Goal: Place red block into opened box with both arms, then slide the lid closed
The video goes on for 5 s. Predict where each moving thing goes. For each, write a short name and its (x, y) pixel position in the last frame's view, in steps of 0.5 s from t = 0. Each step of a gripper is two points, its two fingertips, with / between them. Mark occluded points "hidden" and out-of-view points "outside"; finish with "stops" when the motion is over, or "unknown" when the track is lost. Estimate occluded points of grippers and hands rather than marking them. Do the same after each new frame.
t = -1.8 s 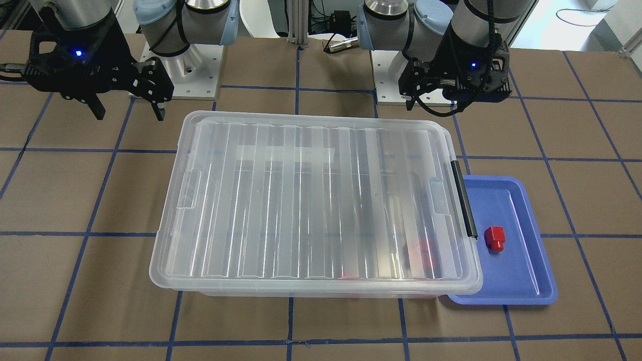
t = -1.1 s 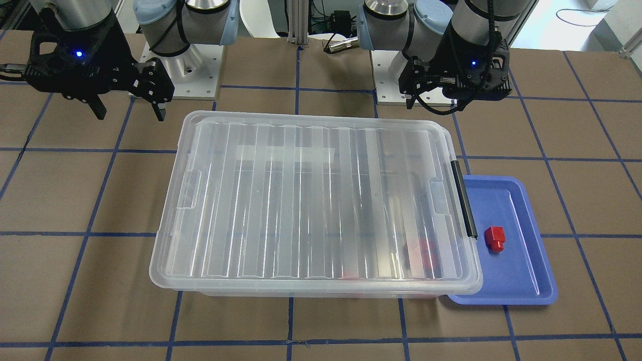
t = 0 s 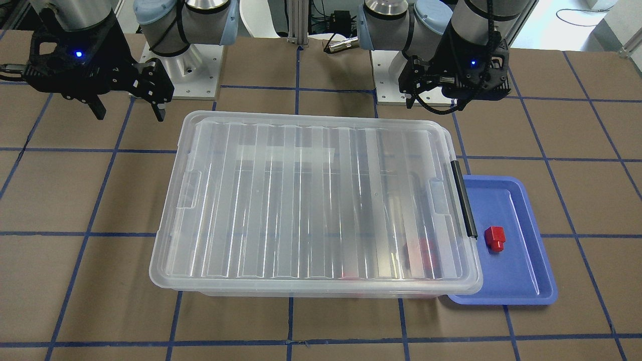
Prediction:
clear plastic lid: (315, 201) (315, 201) (315, 201) (315, 201) (315, 201) (311, 201) (298, 201) (281, 201) (265, 200) (251, 200) (236, 199)
robot's left gripper: (457, 108)/(411, 106) (456, 107)/(410, 105) (457, 107)/(411, 104) (458, 106)/(412, 104) (460, 106)/(414, 104) (461, 106)/(415, 104) (461, 106)/(414, 104) (467, 104)/(421, 102) (516, 113)/(471, 111) (560, 133)/(516, 126) (556, 163)/(516, 157)
robot's right gripper: (160, 118)/(106, 116) (161, 118)/(106, 116) (168, 134)/(116, 133) (181, 180)/(135, 179) (185, 191)/(142, 190) (180, 193)/(142, 192) (171, 195)/(139, 195) (152, 196)/(119, 196) (133, 195)/(100, 196) (117, 194)/(83, 196) (102, 193)/(68, 195)

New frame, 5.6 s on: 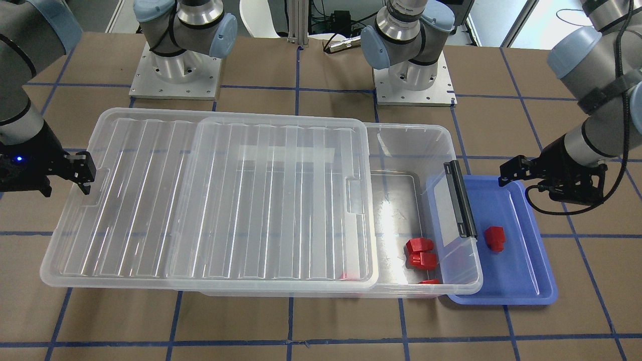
clear plastic lid: (220, 198) (215, 197) (210, 197) (204, 196) (198, 195) (193, 195) stops
red block: (495, 238) (495, 238) (495, 238) (495, 238) (496, 238) (498, 239) (518, 238) (537, 237) (515, 224) (479, 218) (427, 224)
robot's left gripper: (537, 189)/(501, 184) (530, 206)/(496, 201) (524, 222)/(491, 219) (516, 227)/(485, 224) (512, 231)/(482, 228) (500, 233)/(486, 231) (503, 235)/(491, 234) (535, 228)/(522, 227) (535, 212)/(520, 210) (475, 205)/(460, 204) (424, 214)/(410, 214)
robot's right gripper: (87, 191)/(51, 193) (81, 190)/(44, 191) (78, 189)/(41, 190) (70, 186)/(32, 188) (59, 182)/(20, 183) (62, 182)/(18, 182) (64, 169)/(11, 171) (48, 117)/outside (105, 119)/(52, 112) (158, 137)/(105, 129) (160, 138)/(107, 131)

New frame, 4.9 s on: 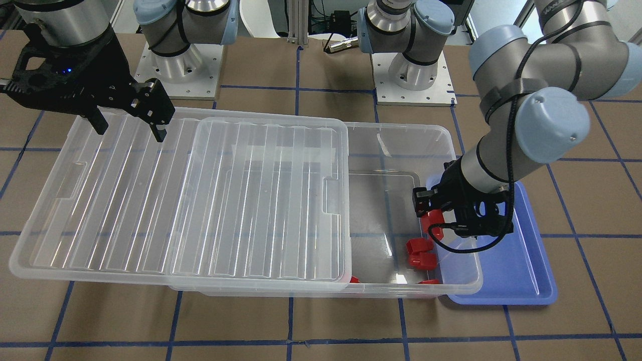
red block: (432, 223) (410, 227) (402, 233) (397, 236) (393, 236) (389, 235) stops
robot's left gripper: (434, 212)/(420, 212) (409, 218)/(396, 218) (402, 223)/(390, 223) (399, 226)/(387, 227) (393, 226)/(381, 226) (393, 225)/(380, 225) (406, 223)/(373, 224) (419, 217)/(382, 218) (449, 189)/(406, 190) (468, 134)/(421, 135) (461, 110)/(415, 110)
robot's right gripper: (160, 138)/(107, 131) (160, 138)/(106, 131) (159, 138)/(106, 130) (159, 138)/(106, 130) (159, 138)/(106, 130) (160, 138)/(106, 130) (160, 138)/(107, 130) (151, 138)/(96, 133) (89, 129)/(29, 126) (24, 125)/outside (27, 147)/outside

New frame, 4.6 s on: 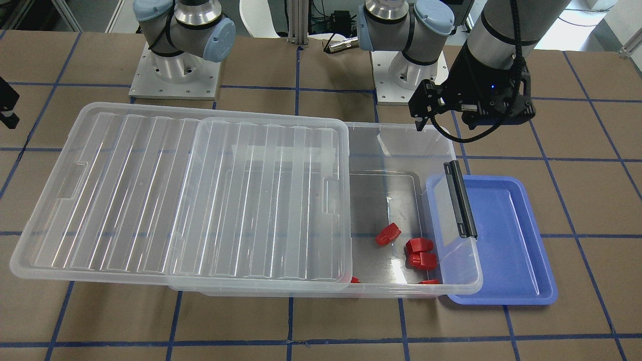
clear plastic lid: (193, 195) (193, 195) (193, 195) (193, 195) (196, 195) (224, 197) (256, 199) (291, 200) (310, 201) stops
robot's left gripper: (467, 128)/(420, 129) (459, 107)/(414, 107) (455, 103)/(411, 103) stops
robot's right gripper: (16, 125)/outside (34, 155)/outside (42, 167)/outside (46, 168)/(2, 168) (58, 169)/(15, 169) (80, 174)/(37, 173) (112, 181)/(70, 179) (146, 185)/(103, 184) (166, 184)/(122, 183) (155, 181)/(108, 180) (153, 136)/(101, 134)

